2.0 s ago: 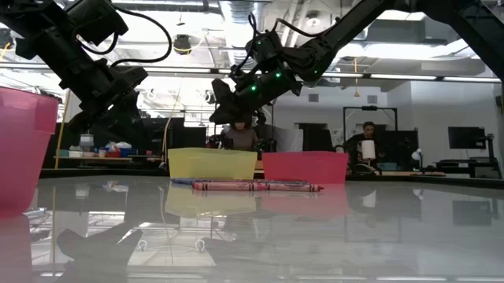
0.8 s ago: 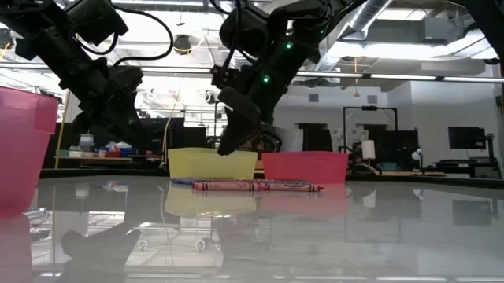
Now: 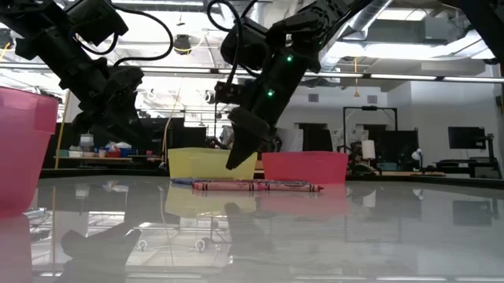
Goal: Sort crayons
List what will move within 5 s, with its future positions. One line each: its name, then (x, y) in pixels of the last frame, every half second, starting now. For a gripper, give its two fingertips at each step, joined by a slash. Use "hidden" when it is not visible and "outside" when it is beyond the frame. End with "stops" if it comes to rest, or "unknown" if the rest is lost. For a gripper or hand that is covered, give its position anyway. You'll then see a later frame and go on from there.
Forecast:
dark crayon: (229, 182) (229, 182) (229, 182) (232, 181) (207, 139) (206, 120) (211, 134) (216, 145) hidden hidden hidden
robot's right gripper: (226, 162)/(229, 161) (228, 187)/(231, 185) (235, 191)/(236, 191) (232, 180)/(232, 180) (207, 132)/(207, 132) (207, 111)/(207, 111) (212, 130)/(213, 130) (216, 138)/(217, 138) (216, 138)/(220, 140) (197, 130)/(201, 134) (193, 142)/(199, 143)

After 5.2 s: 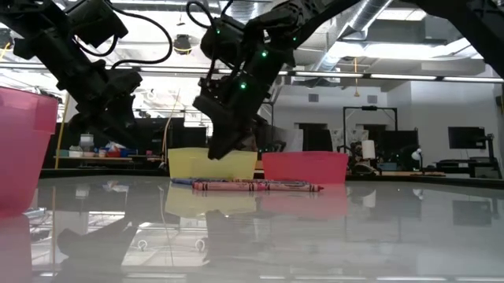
blue crayon: (210, 180) (210, 180) (210, 180) (210, 180) (212, 173) (217, 155) (222, 137) (259, 114) (356, 90) hidden hidden
robot's right gripper: (209, 152)/(214, 152) (211, 156)/(214, 157) (215, 168)/(218, 168) (209, 165)/(213, 166) (207, 184)/(211, 184) (215, 189)/(216, 189) (219, 152)/(219, 152) (253, 103)/(254, 104) (412, 65)/(412, 65) outside outside

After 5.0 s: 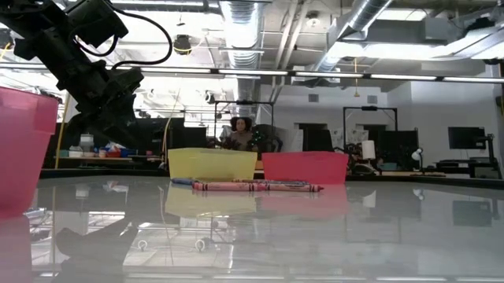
blue crayon: (285, 182) (285, 182) (285, 182) (285, 182) (285, 182) (285, 182) (285, 182) (285, 182) (285, 182) (285, 182) (288, 170)
robot's right gripper: outside outside outside outside (438, 35)/(449, 41) (310, 75)/(314, 78) (284, 114)/(286, 117) (284, 142)/(287, 144) (288, 203)/(291, 202) (298, 207)/(299, 207) (298, 184)/(298, 184)

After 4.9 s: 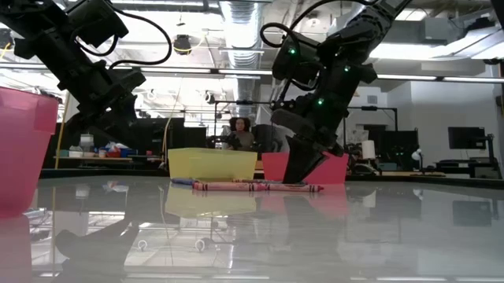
blue crayon: (285, 182) (298, 121) (332, 42) hidden hidden hidden hidden hidden hidden hidden hidden
robot's right gripper: (296, 195)/(296, 195) (300, 116)/(300, 117) (373, 7)/(373, 8) outside outside outside outside outside outside outside (359, 104)/(362, 109)

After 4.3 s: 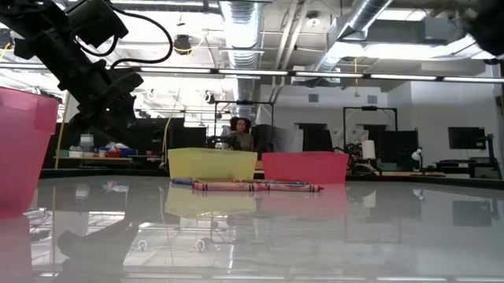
purple crayon: (283, 183) (283, 183) (283, 183) (283, 183) (283, 183) (283, 183) (283, 182) (285, 180) (288, 166) (326, 107) (454, 75)
robot's right gripper: outside (399, 95)/(404, 101) (315, 119)/(318, 123) (289, 169)/(294, 167) (291, 182)/(296, 180) (286, 189)/(292, 187) (296, 191)/(299, 190) (298, 192)/(298, 192) (287, 162)/(287, 162) (331, 95)/(331, 96) outside

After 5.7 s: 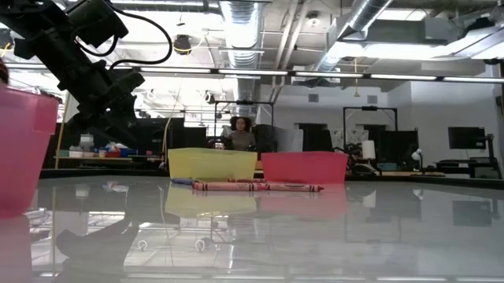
robot's right gripper: outside outside outside outside (421, 34)/(426, 45) (321, 110)/(323, 113) (291, 152)/(292, 153) (292, 177)/(293, 177) (294, 180)/(295, 180) (303, 190)/(305, 189) (305, 190)/(305, 190)

